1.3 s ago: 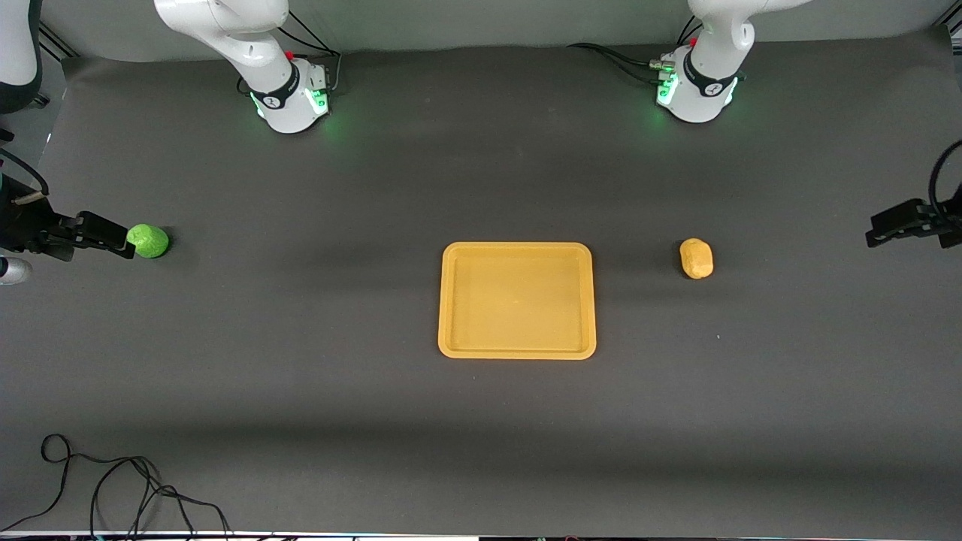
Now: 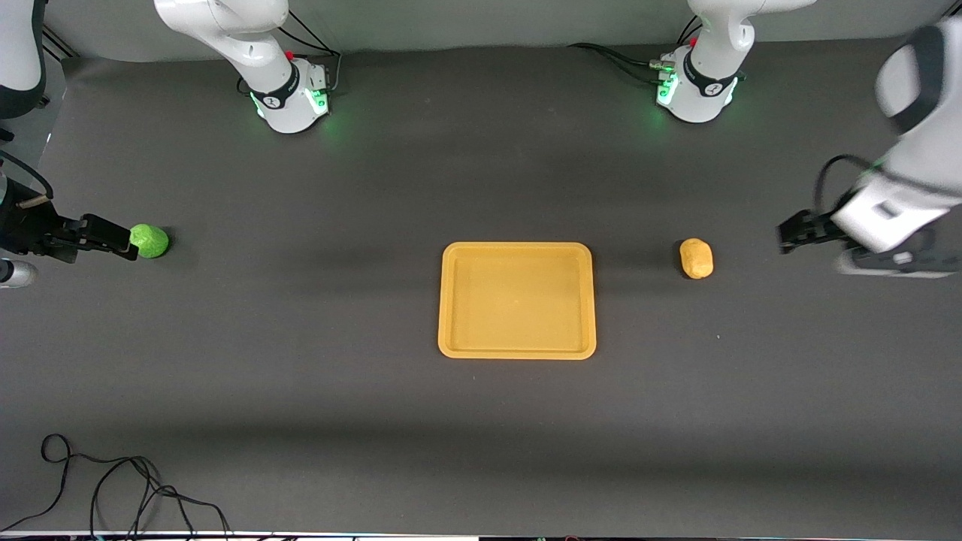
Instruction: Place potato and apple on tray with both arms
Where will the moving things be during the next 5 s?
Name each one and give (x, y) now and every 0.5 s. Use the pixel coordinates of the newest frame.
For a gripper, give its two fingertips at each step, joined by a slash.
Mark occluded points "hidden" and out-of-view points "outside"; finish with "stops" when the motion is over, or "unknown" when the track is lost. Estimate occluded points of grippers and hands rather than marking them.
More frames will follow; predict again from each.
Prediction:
yellow potato: (696, 258) (696, 258) (694, 257) (691, 256) (658, 262) (619, 269) hidden hidden (567, 298) stops
green apple: (147, 240) (147, 240) (147, 240) (147, 240) (147, 240) (147, 240) (147, 240) (147, 240) (145, 251) (111, 272) (66, 296)
robot's left gripper: (788, 248)/(846, 249) (697, 273)/(742, 278) (677, 269)/(716, 268) (672, 255)/(706, 254) (669, 270)/(694, 267) (565, 284)/(591, 284) (558, 293)/(584, 294) (558, 289)/(599, 290) (664, 291)/(719, 287) (788, 249)/(848, 251) (819, 249)/(883, 249)
robot's right gripper: (77, 257)/(134, 255) (85, 265)/(140, 263) (57, 269)/(109, 266) (11, 205)/(59, 204) (37, 175)/(79, 172) (61, 204)/(103, 203) (101, 225)/(138, 224) (130, 239)/(164, 238) (134, 248)/(159, 246) (107, 287)/(135, 281) (45, 306)/(83, 297)

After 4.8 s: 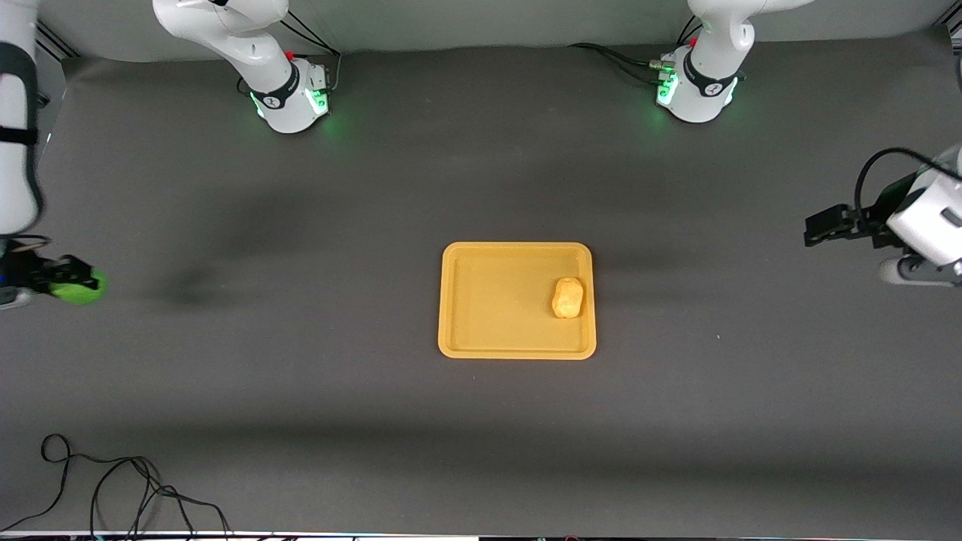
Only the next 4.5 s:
green apple: (78, 283) (119, 302) (271, 294) (457, 261) (511, 287) (510, 299) stops
robot's left gripper: (811, 241)/(873, 242) (817, 243)/(880, 242) (825, 236)/(888, 235) (824, 229)/(887, 228) (823, 229)/(886, 228) (818, 225)/(880, 225) stops
robot's right gripper: (60, 293)/(93, 286) (88, 314)/(128, 306) (283, 305)/(321, 306) (473, 254)/(507, 260) (495, 290)/(524, 295) (495, 301)/(523, 306) (489, 302)/(529, 310) (449, 241)/(499, 252) (272, 244)/(327, 252) (113, 240)/(167, 244)

